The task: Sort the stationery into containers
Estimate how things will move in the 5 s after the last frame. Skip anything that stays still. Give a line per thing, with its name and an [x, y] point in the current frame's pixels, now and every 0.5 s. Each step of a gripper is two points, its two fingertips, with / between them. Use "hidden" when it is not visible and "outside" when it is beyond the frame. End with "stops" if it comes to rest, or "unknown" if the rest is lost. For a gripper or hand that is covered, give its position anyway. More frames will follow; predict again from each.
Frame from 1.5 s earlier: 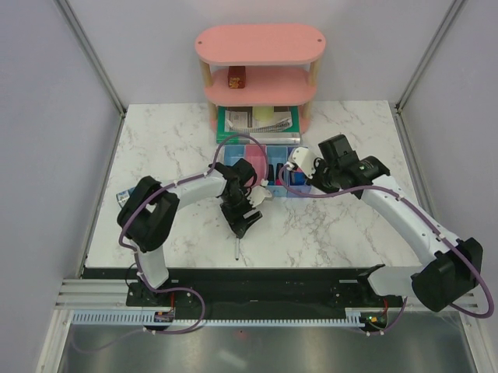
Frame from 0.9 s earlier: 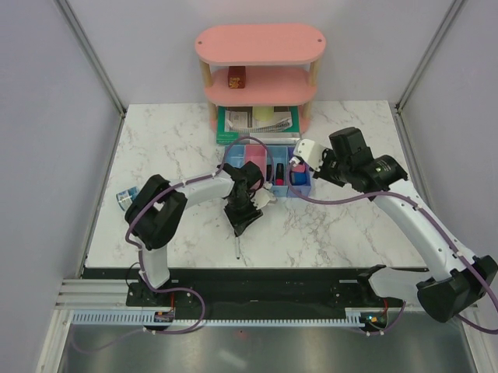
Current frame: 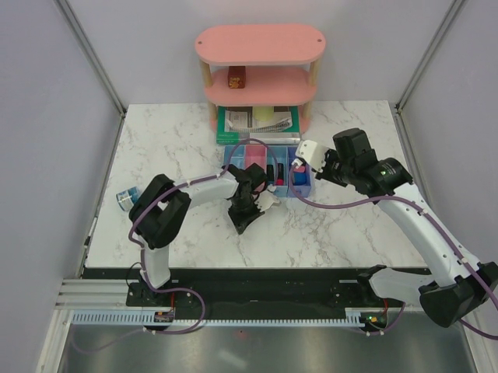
robot's left gripper: [241, 233]/[241, 233] [237, 195]/[248, 213] [168, 161]/[191, 174] [96, 180]/[125, 185] [79, 199]/[107, 200] [76, 212]/[102, 213] [78, 223]/[94, 223] [83, 230]/[92, 229] [85, 230]/[93, 230] [87, 231]/[94, 231] [92, 232]/[94, 232]
robot's right gripper: [331, 170]/[332, 167] [329, 174]/[330, 172] [326, 176]/[327, 173] [324, 176]/[325, 174] stops

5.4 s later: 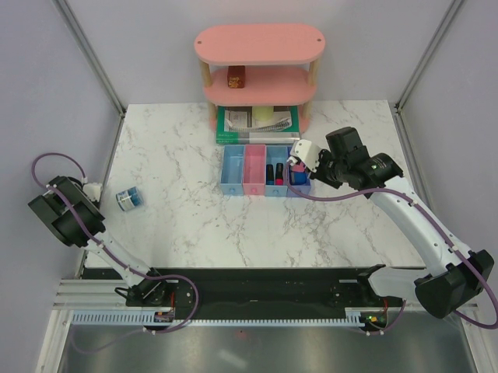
robot's left gripper: [92, 231]/[92, 231] [94, 229]/[94, 229] [93, 226]/[93, 226] [90, 209]/[90, 209] [78, 209]/[93, 208] [80, 216]/[93, 215] [80, 228]/[92, 227] [81, 231]/[90, 230] [83, 232]/[91, 231] [86, 233]/[92, 234] [88, 234]/[90, 234]

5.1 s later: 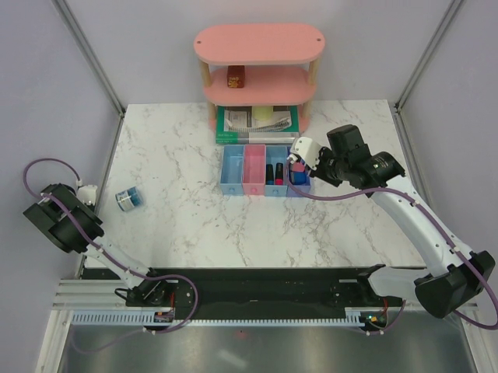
white pen with black cap: hidden hidden [85, 209] [91, 172] [142, 143] [195, 135] [236, 137] [250, 149] [258, 163] [258, 170] [258, 171]
white pen with blue cap: hidden hidden hidden hidden [305, 166] [306, 164] [309, 159] [304, 152] [296, 145] [279, 139] [261, 152]
robot's left gripper: [88, 234]/[89, 234] [91, 232]/[92, 232] [87, 219]/[88, 219] [80, 181]/[81, 181] [142, 147]/[143, 148] [198, 137]/[199, 138] [235, 141]/[236, 142] [260, 154]/[261, 154] [255, 166]/[259, 166] [247, 157]/[257, 159] [207, 142]/[224, 149]
robot's right gripper: [322, 173]/[323, 171] [321, 173]/[322, 171] [321, 173]/[322, 170] [321, 173]/[322, 170] [319, 173]/[320, 170] [314, 175]/[315, 172] [315, 166]/[316, 164] [306, 160]/[307, 159] [295, 146]/[296, 145] [280, 142]/[281, 141] [262, 157]/[263, 156]

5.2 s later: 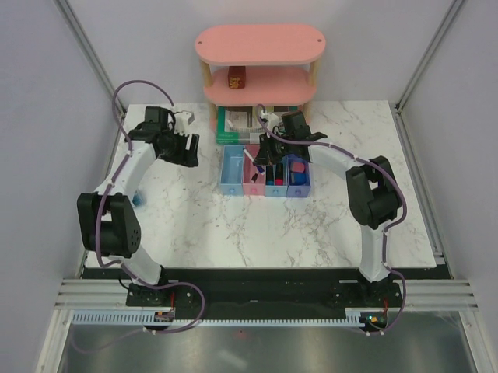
white pen with blue cap: [253, 160] [253, 159] [262, 170] stops
small round blue jar: [129, 199] [129, 199] [129, 199] [129, 199] [129, 199] [129, 199] [129, 199] [129, 199] [132, 198] [148, 189] [174, 178]
robot's left gripper: [179, 159]/[198, 164] [149, 162]/[170, 167] [130, 166]/[153, 170] [111, 191]/[136, 192] [111, 185]/[132, 199] [115, 188]/[126, 209] [120, 197]/[128, 214] [121, 196]/[127, 211] [123, 195]/[130, 210] [132, 182]/[140, 198] [164, 168]/[170, 187]
robot's right gripper: [255, 163]/[256, 162] [253, 163]/[255, 161] [255, 166]/[262, 160] [276, 154]/[290, 132] [289, 169]/[301, 146] [294, 174]/[306, 150] [295, 172]/[307, 148] [295, 173]/[306, 149] [293, 174]/[305, 150] [279, 175]/[290, 153] [255, 170]/[261, 155]

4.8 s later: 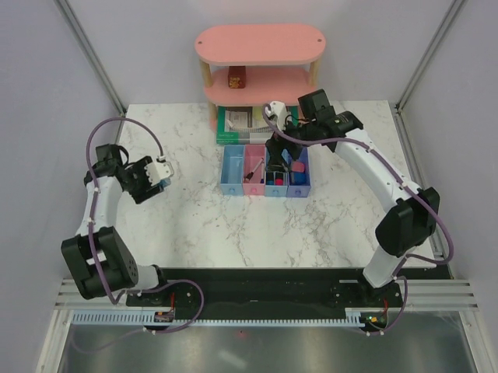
small round blue jar: [158, 183] [192, 173] [213, 171] [221, 170] [221, 170] [222, 171] [225, 168] [225, 153] [231, 153] [231, 155] hidden
robot's left gripper: [147, 176]/[154, 194] [185, 162]/[190, 182] [199, 161]/[206, 182] [201, 163]/[208, 183] [202, 163]/[208, 183] [201, 163]/[208, 183] [194, 162]/[206, 187] [182, 174]/[197, 200] [174, 182]/[191, 207] [172, 185]/[189, 209] [171, 187]/[188, 212]
robot's right gripper: [266, 169]/[275, 149] [243, 166]/[249, 154] [221, 169]/[224, 158] [218, 169]/[221, 159] [214, 170]/[217, 162] [214, 171]/[217, 162] [216, 172]/[220, 163] [229, 152]/[237, 139] [234, 159]/[239, 143] [234, 161]/[238, 144] [233, 164]/[232, 145]

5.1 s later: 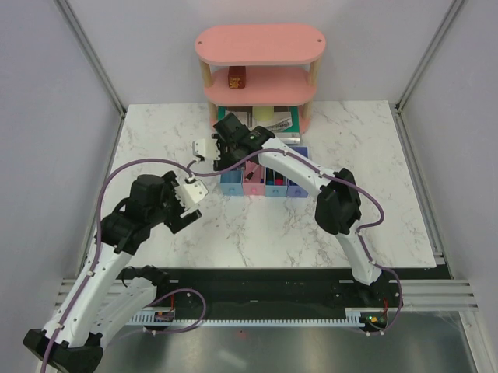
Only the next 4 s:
robot's left gripper: [171, 189]/[188, 213] [168, 193]/[185, 217] [163, 193]/[183, 217] [163, 193]/[183, 217] [163, 193]/[183, 217] [171, 194]/[190, 217] [155, 145]/[180, 159] [151, 154]/[175, 166] [151, 159]/[175, 170]
robot's right gripper: [234, 164]/[233, 145] [237, 166]/[232, 148] [238, 173]/[231, 156] [235, 175]/[228, 159] [236, 170]/[228, 146] [246, 151]/[247, 125] [320, 129]/[342, 106] [383, 160]/[410, 147] [380, 163]/[405, 149]

